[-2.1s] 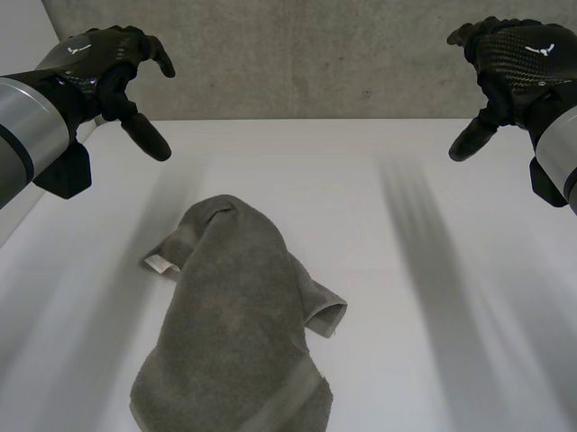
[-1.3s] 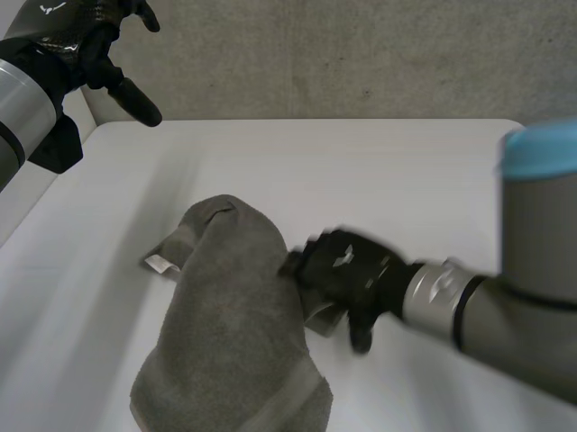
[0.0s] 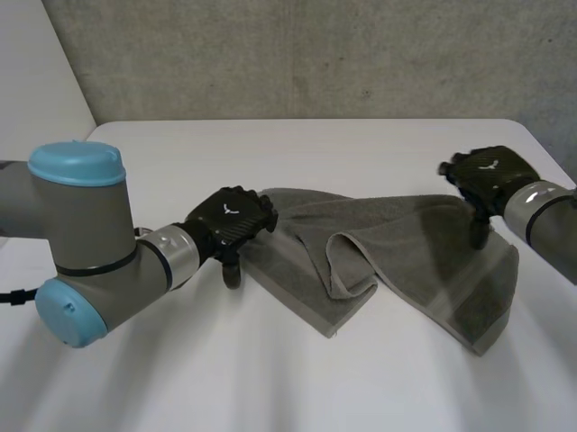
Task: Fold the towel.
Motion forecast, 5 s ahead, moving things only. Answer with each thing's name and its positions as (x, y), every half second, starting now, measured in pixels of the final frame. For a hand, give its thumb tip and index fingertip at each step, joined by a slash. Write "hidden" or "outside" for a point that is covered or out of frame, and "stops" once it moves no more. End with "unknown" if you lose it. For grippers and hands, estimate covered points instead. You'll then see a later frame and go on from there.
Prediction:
gray towel: (372, 254) (372, 254) (372, 254) (372, 254) (372, 254) (369, 250) (366, 246) (361, 254) stops
left robot hand: (234, 285)/(271, 229) (298, 320)/(334, 257) (340, 272)/(354, 212) (319, 248)/(326, 236) (335, 225)/(345, 186) (334, 207)/(343, 178) (332, 190)/(342, 171) (333, 194)/(341, 187) (306, 270)/(318, 229) (283, 301)/(295, 258) (291, 293)/(299, 250)
right robot hand: (478, 247)/(442, 171) (415, 312)/(369, 245) (445, 328)/(403, 252) (430, 328)/(398, 249) (411, 288)/(391, 213) (406, 297)/(387, 220) (401, 306)/(383, 228) (385, 306)/(377, 238) (374, 310)/(362, 245) (366, 298)/(352, 252) (362, 273)/(351, 246)

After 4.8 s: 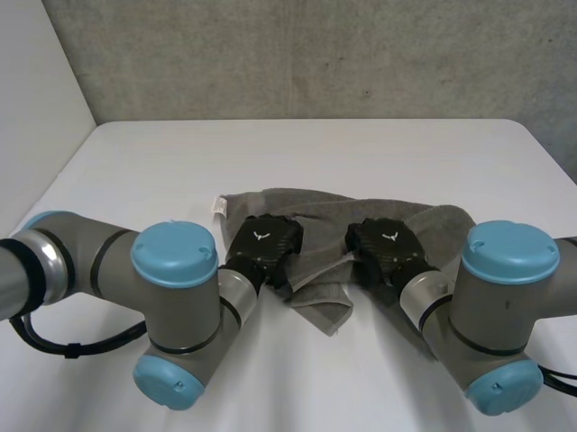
gray towel: (359, 253) (359, 252) (359, 252) (335, 268) (312, 283) (293, 290) (282, 285) (269, 269) (280, 257) (289, 143) (266, 36)
left robot hand: (286, 295)/(297, 252) (299, 289)/(303, 247) (299, 291)/(298, 255) (272, 276)/(274, 245) (245, 261)/(250, 235) (221, 247)/(227, 225) (200, 236)/(205, 214) (188, 230)/(192, 208) (176, 210)/(182, 188) outside (149, 13)/(158, 0)
right robot hand: (362, 279)/(351, 252) (361, 263)/(352, 236) (360, 264)/(352, 238) (357, 271)/(343, 230) (354, 278)/(334, 222) (335, 303)/(305, 244) (292, 357)/(248, 311) (277, 322)/(243, 287) (394, 235)/(372, 212) outside (422, 23)/(408, 4)

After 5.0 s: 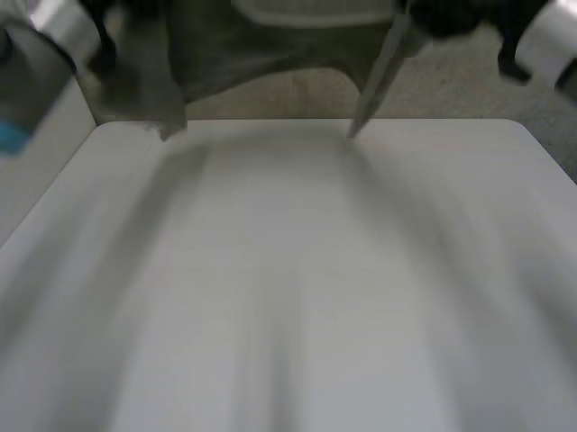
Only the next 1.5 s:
gray towel: (266, 36) (281, 191) (298, 229) (302, 231)
left robot hand: (149, 13)/(158, 0) (189, 224)/(202, 210) (195, 259)/(210, 243) (191, 258)/(204, 242)
right robot hand: (422, 23)/(408, 4) (442, 230)/(405, 185) (446, 282)/(426, 226) (446, 308)/(427, 252)

